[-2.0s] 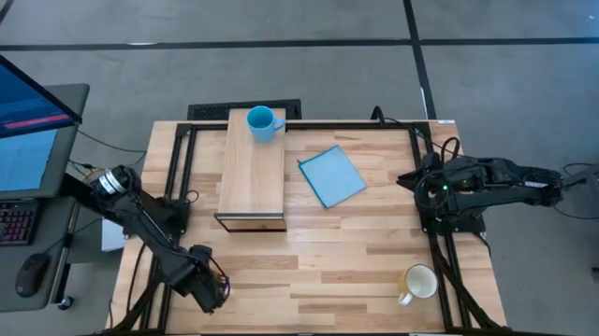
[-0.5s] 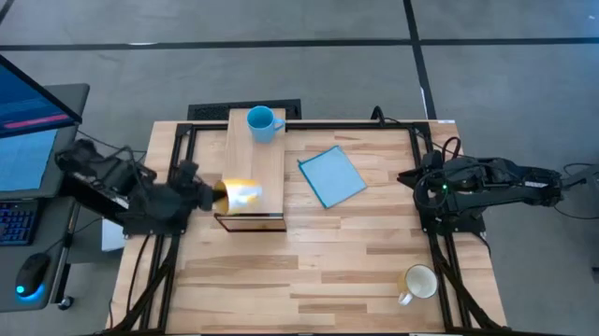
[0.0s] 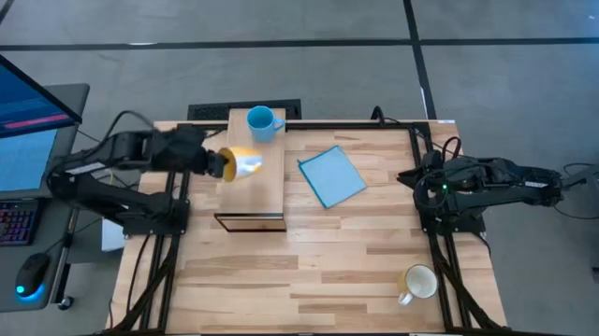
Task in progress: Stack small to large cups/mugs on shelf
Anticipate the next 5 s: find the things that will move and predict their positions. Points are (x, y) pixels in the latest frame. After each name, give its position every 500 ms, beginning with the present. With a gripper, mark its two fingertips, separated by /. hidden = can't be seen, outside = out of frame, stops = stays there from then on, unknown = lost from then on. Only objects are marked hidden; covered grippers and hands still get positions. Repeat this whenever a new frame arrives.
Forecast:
small yellow mug with orange interior: (241, 164) (247, 147) (252, 150) (256, 153) (260, 156) stops
robot's left gripper: (227, 159)/(227, 159) (233, 145)/(233, 145) (243, 146)/(243, 146) (240, 150)/(240, 150) (246, 154)/(246, 154) (245, 154)/(248, 154) (244, 154)/(248, 154) (244, 154)/(249, 154) (242, 151)/(257, 151) (241, 113)/(254, 119) (232, 122)/(242, 141)

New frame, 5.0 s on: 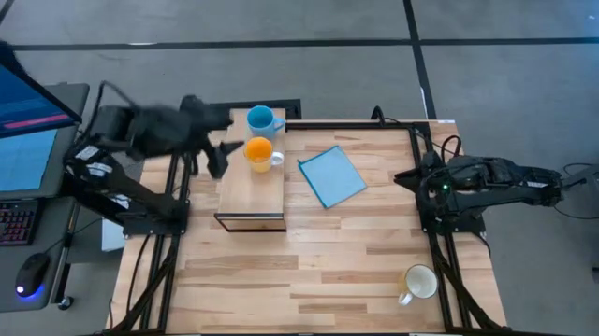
robot's left gripper: (232, 122)/(242, 141) (243, 170)/(249, 189) (227, 178)/(232, 195) (213, 170)/(217, 186) stops
robot's right gripper: (393, 180)/(394, 176) (391, 171)/(391, 165) (393, 173)/(394, 167) (407, 205)/(409, 199) (423, 247)/(426, 241) (429, 266)/(437, 255) (420, 274)/(429, 262) (427, 267)/(437, 259) (427, 280)/(437, 275) (414, 288)/(424, 286) (411, 301)/(419, 298)

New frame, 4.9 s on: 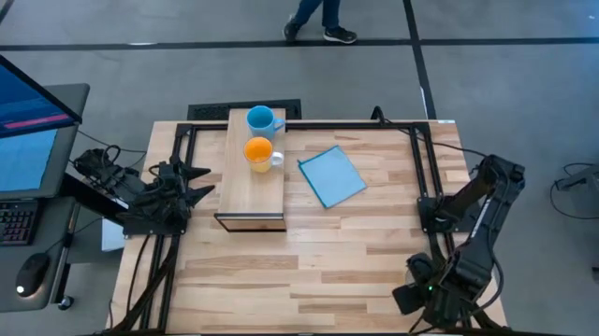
robot's right gripper: (412, 300)/(420, 296) (413, 297)/(420, 292) (414, 298)/(421, 295) (426, 307)/(434, 305) (434, 286)/(442, 283) (435, 288)/(443, 285) (429, 292)/(442, 287) (428, 289)/(442, 285) (429, 288)/(438, 285) (429, 288)/(435, 286) (419, 272)/(420, 271)

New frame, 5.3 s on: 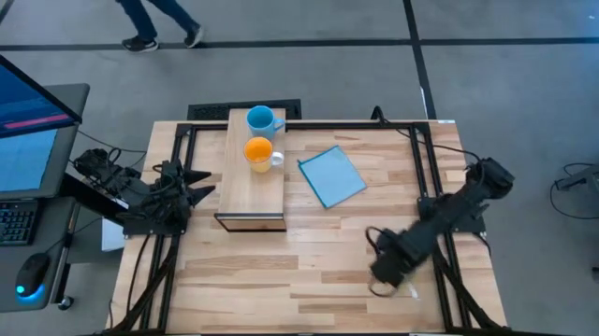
large yellow mug with white interior: (402, 273) (376, 236) (360, 219) (346, 201) (318, 184) (298, 183) (282, 188) (274, 191) (270, 193) (269, 194) (264, 194)
robot's right gripper: (400, 253)/(402, 252) (371, 221)/(372, 219) (357, 208)/(358, 207) (346, 186)/(347, 185) (317, 163)/(317, 161) (294, 171)/(294, 169) (276, 175)/(276, 173) (269, 177)/(269, 176) (262, 181)/(262, 179) (263, 182)/(262, 178) (257, 180)/(256, 176)

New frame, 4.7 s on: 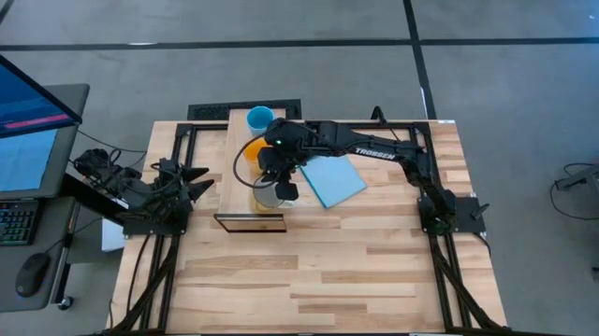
robot's right gripper: (262, 182)/(261, 178) (257, 180)/(256, 175) (250, 175)/(250, 170) (275, 160)/(275, 155) (291, 196)/(291, 195) (285, 214)/(285, 214) (282, 207)/(282, 207) (282, 202)/(282, 202) (282, 200)/(282, 200) (285, 204)/(285, 203) (284, 197)/(284, 197)

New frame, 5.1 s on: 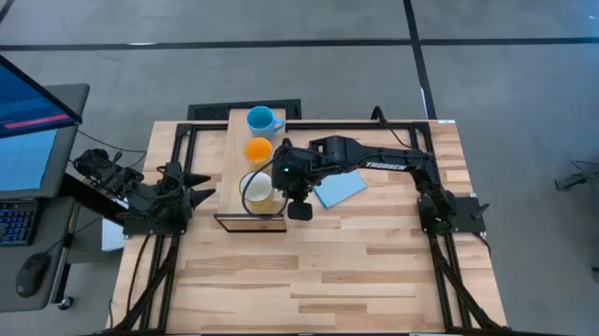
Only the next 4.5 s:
robot's left gripper: (211, 178)/(215, 190) (212, 181)/(216, 194) (199, 160)/(203, 174) (185, 142)/(191, 156) (184, 141)/(190, 155) (186, 145)/(192, 159) (188, 148)/(194, 161) (202, 162)/(207, 176) (200, 155)/(209, 166) (193, 144)/(206, 150)
robot's right gripper: (284, 197)/(284, 196) (292, 203)/(292, 202) (320, 145)/(320, 144) (369, 111)/(370, 110) (375, 125)/(375, 123) (388, 144)/(389, 143) (391, 148)/(391, 147) (390, 147)/(391, 146) (395, 137)/(396, 136) (395, 138)/(395, 137)

